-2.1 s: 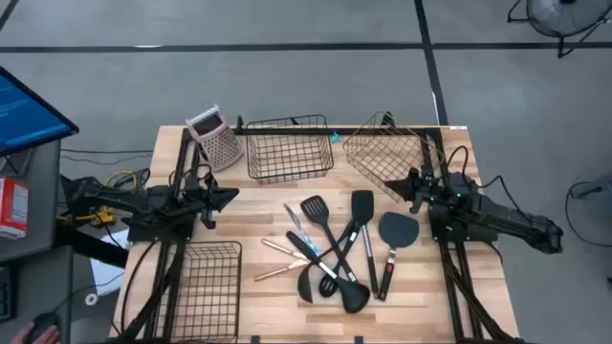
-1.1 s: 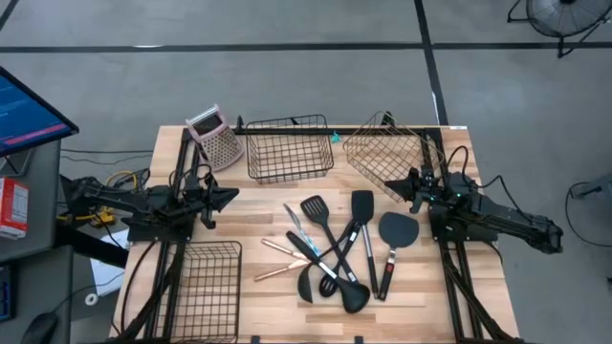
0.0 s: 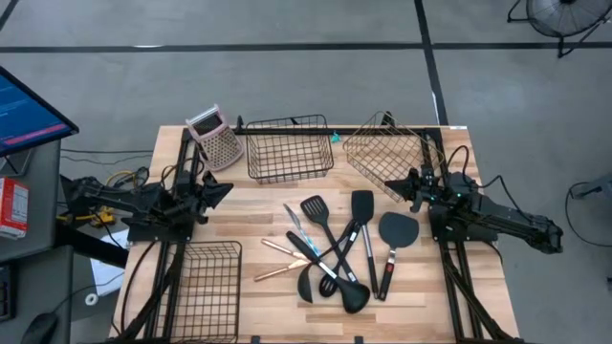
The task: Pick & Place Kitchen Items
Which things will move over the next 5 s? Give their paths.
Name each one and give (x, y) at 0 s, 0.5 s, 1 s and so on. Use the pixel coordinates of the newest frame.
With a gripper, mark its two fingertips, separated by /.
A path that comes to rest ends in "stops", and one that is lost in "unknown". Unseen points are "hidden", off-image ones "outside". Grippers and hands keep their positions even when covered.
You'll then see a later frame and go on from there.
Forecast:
robot's left gripper: (234, 186)/(234, 187) (234, 186)/(234, 186) (233, 185)/(233, 186) (233, 184)/(232, 185) (233, 182)/(232, 183) (266, 190)/(265, 195) (309, 208)/(311, 215) (318, 220)/(320, 228) (326, 229)/(328, 237) (325, 236)/(328, 247) (331, 238)/(335, 253)
robot's right gripper: (384, 183)/(384, 182) (384, 184)/(384, 184) (397, 165)/(397, 164) (398, 198)/(398, 198) (409, 261)/(409, 260) (409, 273)/(424, 268) (404, 270)/(420, 263) (398, 265)/(414, 259) (394, 261)/(409, 255) stops

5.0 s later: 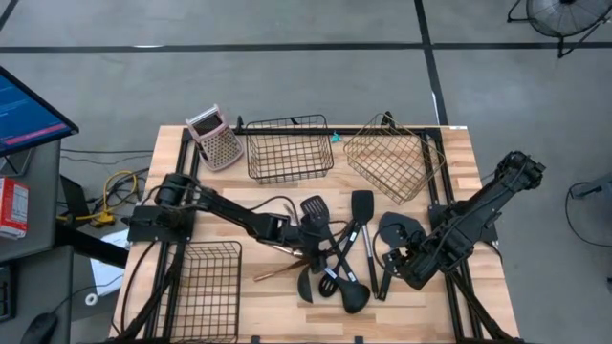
black serving spoon: (321, 265) (318, 261) (312, 252) (307, 244) (250, 239) (217, 256) (208, 282) (206, 290) (207, 293) (205, 297) (203, 298)
robot's left gripper: (331, 238)/(336, 253) (325, 243)/(329, 256) (327, 244)/(328, 245) (330, 228)/(330, 228) (268, 204)/(268, 205) (238, 236)/(239, 236) (226, 264)/(226, 264) (222, 273)/(222, 273) (218, 274)/(219, 276) (211, 272)/(215, 280) (227, 254)/(229, 261)

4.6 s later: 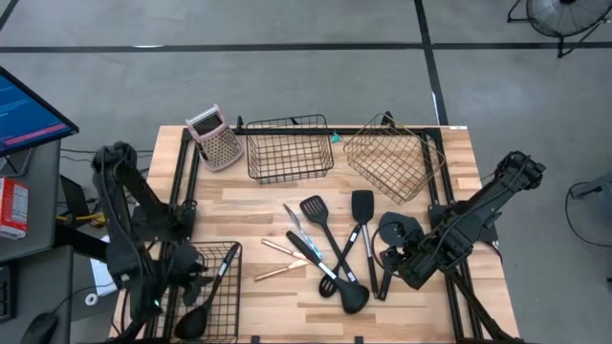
black ladle: (334, 277) (334, 277) (334, 277) (334, 277) (334, 277) (334, 277) (334, 276) (336, 270) (338, 263) (335, 251) (329, 242)
robot's left gripper: (208, 269)/(213, 278) (244, 240)/(243, 250) (299, 217)/(298, 233) (329, 241)/(325, 261) (330, 252)/(324, 270) (328, 258)/(321, 274) (327, 254)/(321, 269) (323, 256)/(321, 262) (324, 255)/(324, 257) (322, 243)/(322, 243) (310, 240)/(310, 240)

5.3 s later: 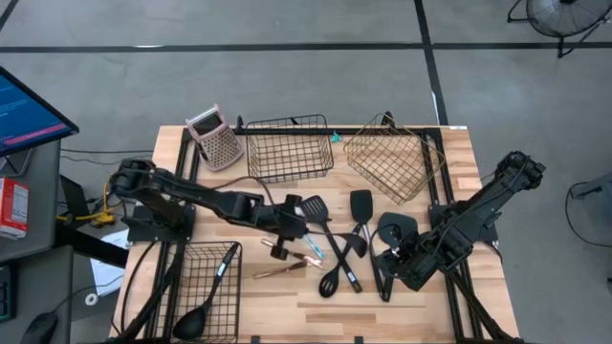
black ladle: (325, 236) (298, 233) (254, 254) (214, 265) (195, 271) (192, 276) (194, 280) (197, 285) (204, 297) stops
robot's left gripper: (307, 231)/(307, 231) (286, 216)/(286, 217) (231, 243)/(231, 243) (190, 254)/(190, 254) (170, 260)/(170, 260) (169, 264)/(169, 264) (168, 266)/(168, 266) (171, 263)/(168, 269) (186, 262)/(182, 271) (257, 226)/(254, 236) (308, 211)/(305, 229)
robot's right gripper: (382, 260)/(396, 253) (382, 260)/(396, 253) (382, 259)/(396, 252) (378, 254)/(392, 247) (378, 253)/(392, 246) (377, 252)/(391, 245) (378, 252)/(391, 244) (378, 252)/(391, 244) (375, 248)/(389, 240) (366, 243)/(379, 235) (370, 254)/(382, 246)

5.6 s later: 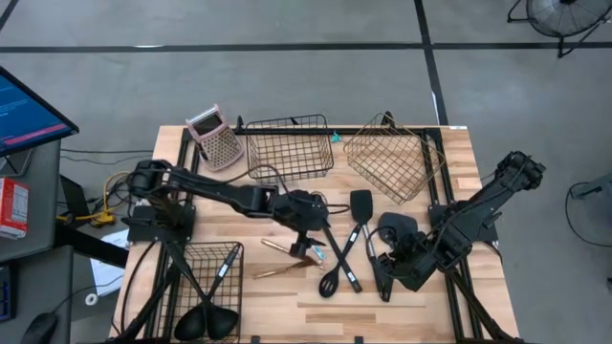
wide spatula with red-accented handle: (395, 248) (395, 248) (395, 248) (395, 248) (388, 248) (390, 247) (383, 212) (391, 161) (394, 151) (390, 156) (390, 166)
robot's left gripper: (330, 229)/(325, 246) (297, 208)/(299, 223) (246, 162)/(248, 177) (224, 153)/(225, 167) stops
robot's right gripper: (376, 264)/(389, 255) (382, 254)/(398, 251) (388, 258)/(404, 257) (386, 274)/(402, 272) (389, 277)/(395, 276) (390, 275)/(396, 274) (383, 243)/(389, 240) (402, 188)/(408, 185) (409, 174)/(414, 171) stops

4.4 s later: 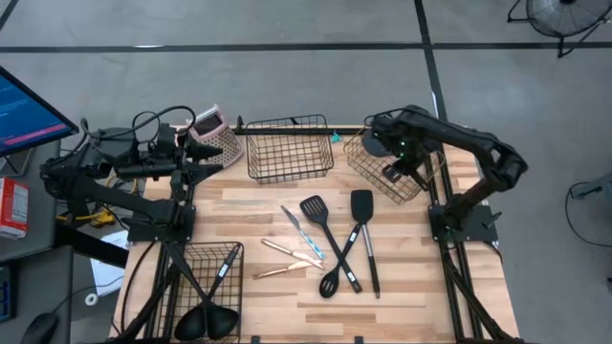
wide spatula with red-accented handle: (390, 154) (390, 164) stops
narrow spatula with steel neck: (367, 237) (367, 237) (367, 237) (367, 237) (367, 237) (367, 237) (367, 237) (365, 237) (364, 235) (360, 220) (356, 192)
robot's right gripper: (408, 174)/(413, 170) (406, 176)/(414, 169) (392, 159)/(404, 151) (389, 204)/(403, 196) (370, 264)/(384, 255) (369, 271)/(382, 262) (369, 270)/(380, 264) (375, 267)/(379, 265) (376, 265)/(379, 262) (373, 255)/(376, 253) (372, 216)/(375, 214)

